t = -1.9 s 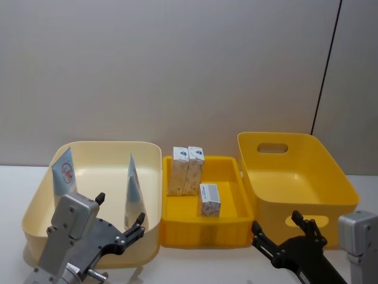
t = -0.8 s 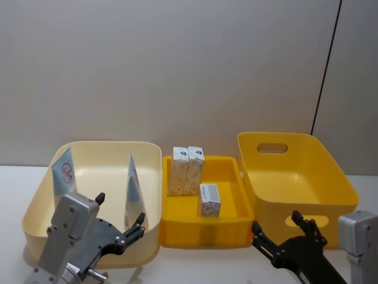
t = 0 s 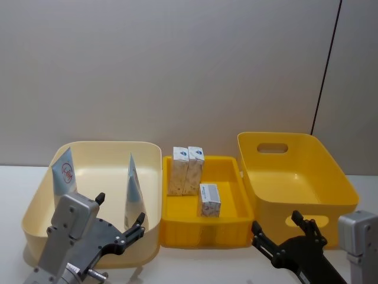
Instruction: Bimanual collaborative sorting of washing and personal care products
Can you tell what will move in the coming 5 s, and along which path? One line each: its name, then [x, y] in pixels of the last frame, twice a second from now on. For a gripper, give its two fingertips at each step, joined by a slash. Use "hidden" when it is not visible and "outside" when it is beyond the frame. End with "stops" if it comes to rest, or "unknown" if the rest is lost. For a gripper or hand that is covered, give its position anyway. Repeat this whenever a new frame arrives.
robot's right gripper: [254, 227]/[293, 215] [245, 220]/[283, 208] [229, 210]/[268, 200] [210, 208]/[248, 198] [195, 207]/[232, 196] [192, 207]/[229, 198] [194, 206]/[230, 199] [197, 203]/[233, 198] [206, 201]/[226, 198] [209, 201]/[223, 199] [209, 200]/[223, 199]

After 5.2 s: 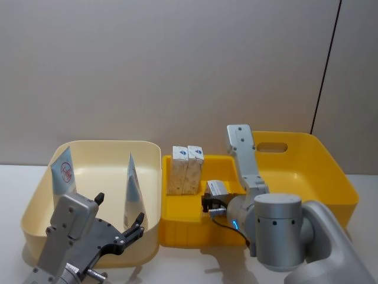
small white box with red pattern: [214, 208] [220, 179] [251, 137] [283, 133] [311, 141] [307, 137] [296, 181] [280, 196] [276, 199] stops
robot's left gripper: [105, 194]/[143, 214] [105, 194]/[143, 214] [105, 194]/[143, 214] [105, 194]/[143, 214] [105, 194]/[143, 214] [105, 194]/[143, 214] [105, 194]/[143, 214] [105, 194]/[143, 214] [108, 183]/[146, 204] [109, 174]/[146, 193] [113, 166]/[149, 182]
robot's right gripper: [209, 199]/[223, 197] [211, 169]/[225, 167] [238, 122]/[253, 120] [288, 115]/[305, 113] [306, 131]/[322, 129] [301, 125]/[317, 124] [295, 123]/[318, 122] [287, 124]/[325, 121] stops

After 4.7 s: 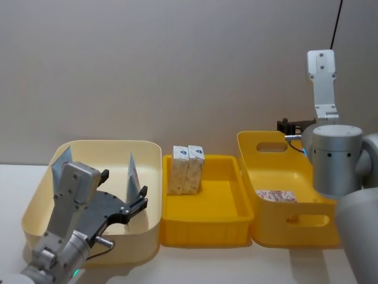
blue and white cleanser tube: [135, 195] [135, 195] [135, 195] [136, 195] [136, 195] [136, 194] [136, 192] [135, 191] [139, 157] [143, 123] [149, 105]
robot's left gripper: [109, 171]/[146, 188] [118, 164]/[153, 179] [126, 162]/[155, 175] [135, 165]/[148, 171] [139, 167]/[144, 170] [139, 167]/[144, 170] [139, 167]/[144, 170] [138, 161]/[144, 163] [135, 138]/[141, 140] [139, 95]/[145, 97] [152, 62]/[159, 64]
robot's right gripper: [286, 124]/[325, 121] [286, 124]/[325, 121] [286, 124]/[325, 121] [286, 124]/[325, 121] [286, 124]/[325, 121] [286, 124]/[325, 121] [286, 124]/[325, 121] [286, 124]/[325, 121] [286, 124]/[325, 121] [281, 118]/[319, 113] [260, 112]/[297, 104]

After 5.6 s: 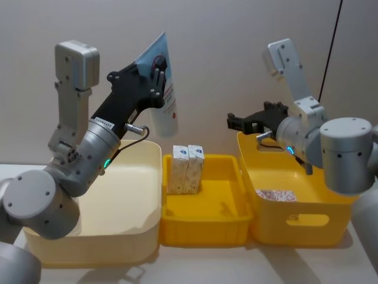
blue and white cleanser tube: [158, 87] [156, 87] [156, 89] [156, 93] [157, 98] [158, 101] [161, 101] [161, 100] [158, 100] [156, 99] [155, 99]
robot's left gripper: [156, 54]/[163, 57] [153, 53]/[161, 56] [155, 55]/[162, 58] [155, 60]/[162, 62] [156, 65]/[163, 67] [157, 69]/[164, 71] [161, 68]/[168, 71] [161, 66]/[168, 69] [158, 67]/[165, 69] [155, 66]/[162, 69] [154, 66]/[161, 69]
robot's right gripper: [230, 119]/[264, 106] [214, 118]/[246, 102] [198, 128]/[226, 107] [195, 151]/[215, 125] [201, 161]/[216, 133] [194, 159]/[209, 130] [183, 157]/[198, 129] [171, 149]/[187, 120] [155, 143]/[171, 115] [147, 136]/[162, 113] [146, 132]/[157, 115]

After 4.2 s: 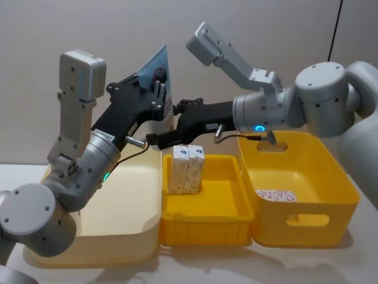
blue and white cleanser tube: [157, 99] [156, 99] [154, 99] [154, 99] [154, 99] [155, 98] [166, 90] [200, 69] [235, 60] [267, 81] [285, 112]
robot's left gripper: [156, 66]/[163, 69] [155, 66]/[162, 69] [154, 66]/[161, 69] [154, 66]/[161, 69] [154, 66]/[161, 69] [149, 62]/[169, 70] [139, 59]/[179, 74] stops
robot's right gripper: [149, 141]/[167, 112] [146, 133]/[159, 114] [146, 131]/[156, 115] [146, 130]/[156, 115] [145, 130]/[155, 115] [145, 130]/[155, 115] [157, 122]/[168, 107] [190, 97]/[203, 84] [225, 89]/[239, 78] [259, 108]/[275, 100] [279, 138]/[295, 132]

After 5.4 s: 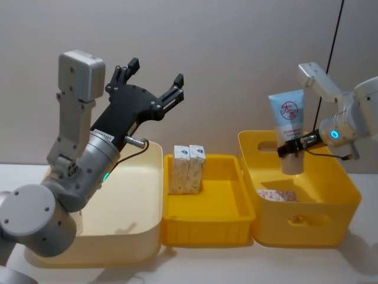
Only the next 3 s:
blue and white cleanser tube: [289, 131] [291, 139] [285, 151] [276, 163] stops
robot's right gripper: [281, 154]/[296, 150] [282, 162]/[298, 158] [277, 165]/[304, 159] stops

